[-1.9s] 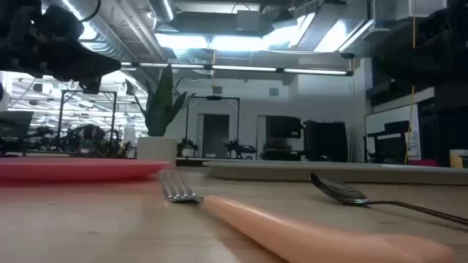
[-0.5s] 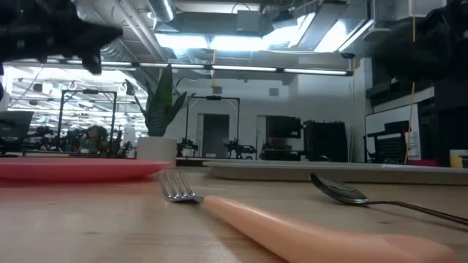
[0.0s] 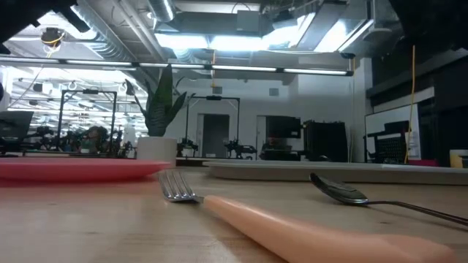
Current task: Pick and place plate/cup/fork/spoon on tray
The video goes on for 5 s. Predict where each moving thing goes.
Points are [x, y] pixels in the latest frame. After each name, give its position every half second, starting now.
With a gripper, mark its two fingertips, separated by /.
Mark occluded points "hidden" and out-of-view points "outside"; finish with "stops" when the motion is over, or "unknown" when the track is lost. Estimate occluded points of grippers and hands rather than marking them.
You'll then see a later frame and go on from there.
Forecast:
robot's left gripper: outside [146, 15]/[146, 15] [146, 12]/[146, 12] outside outside outside [152, 59]/[150, 50] [135, 123]/[129, 124] [112, 149]/[104, 156] [103, 154]/[96, 162] [90, 163]/[83, 172]
robot's right gripper: outside [379, 15]/[375, 23] [372, 34]/[369, 41] [369, 46]/[366, 53] [369, 52]/[366, 58] [369, 51]/[366, 58] [368, 55]/[365, 62] [368, 65]/[365, 71] [368, 66]/[365, 72] stops

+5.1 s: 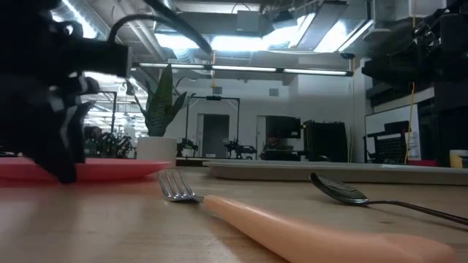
red plate: [76, 169] [78, 164] [89, 152] [128, 132] [206, 137] [284, 142] [307, 146] [314, 154] [312, 164] stops
robot's left gripper: [80, 173]/[71, 183] [73, 183]/[62, 196] [77, 175]/[77, 176] [140, 79]/[140, 79] [217, 65]/[217, 65] [281, 124]/[281, 124] [306, 128]/[306, 129] [307, 126]/[307, 128] [303, 129]/[303, 131] [211, 105]/[210, 105] [156, 112]/[154, 112]
robot's right gripper: [368, 69]/[365, 74] [368, 69]/[365, 75] [368, 69]/[365, 75] [369, 50]/[366, 57] [373, 41]/[368, 48] outside outside outside outside/[392, 0] outside outside

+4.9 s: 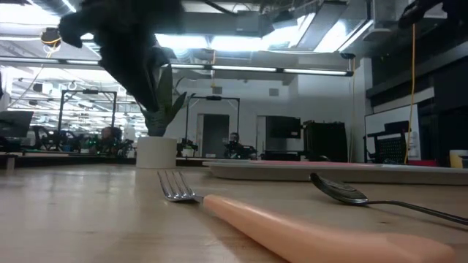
robot's left gripper: [156, 111]/[154, 111] [160, 105]/[158, 104] [164, 105]/[163, 104] stops
robot's right gripper: outside outside outside outside outside outside outside outside outside outside [381, 32]/[381, 32]

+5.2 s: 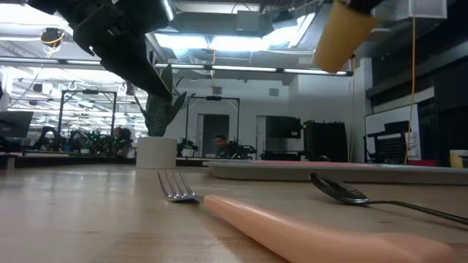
yellow cup: [342, 37] [339, 87] [356, 115] [362, 115] [368, 139] [365, 139] [367, 140] [368, 141] [370, 143] stops
robot's left gripper: [170, 99]/[170, 99] [172, 98]/[171, 97] [170, 97]/[169, 96] [170, 95]/[169, 94] [175, 97]/[174, 97] [175, 96]/[175, 96] [176, 95]/[176, 96] [179, 93]/[179, 93] stops
robot's right gripper: [345, 33]/[345, 33] [343, 83]/[343, 83] [358, 111]/[358, 111] [363, 111]/[363, 111] [369, 136]/[369, 136] [368, 136]/[368, 136] [369, 136]/[369, 136] [369, 136]/[369, 136] [370, 137]/[370, 137] [375, 144]/[375, 144] [372, 144]/[372, 144]

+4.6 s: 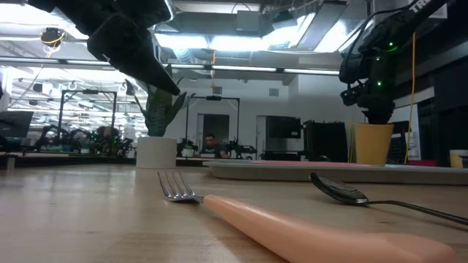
robot's right gripper: [375, 144]/[376, 144] [372, 144]/[373, 144] [373, 144]/[374, 144] [373, 144]/[375, 144] [373, 144]/[375, 144] [371, 144]/[373, 144] [367, 128]/[368, 128] [359, 90]/[361, 93] [364, 4]/[359, 14] outside/[370, 8] outside

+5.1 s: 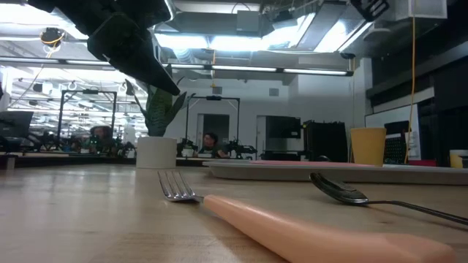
metal spoon: [386, 201] [386, 201] [386, 201] [386, 201] [386, 201] [386, 201] [386, 201] [386, 201] [386, 201] [387, 200] [386, 183]
robot's left gripper: [179, 93]/[178, 93] [181, 91]/[180, 91] [185, 86]/[185, 85] [186, 83]/[185, 82] [189, 77]/[188, 76] stops
robot's right gripper: outside [356, 28]/[348, 39] [385, 88]/[387, 96] [379, 117]/[385, 129] [416, 158]/[422, 174] [355, 110]/[363, 125] [353, 146]/[363, 149] [401, 184]/[413, 186] [404, 211]/[416, 211] [411, 236]/[424, 233] [422, 237]/[423, 236]

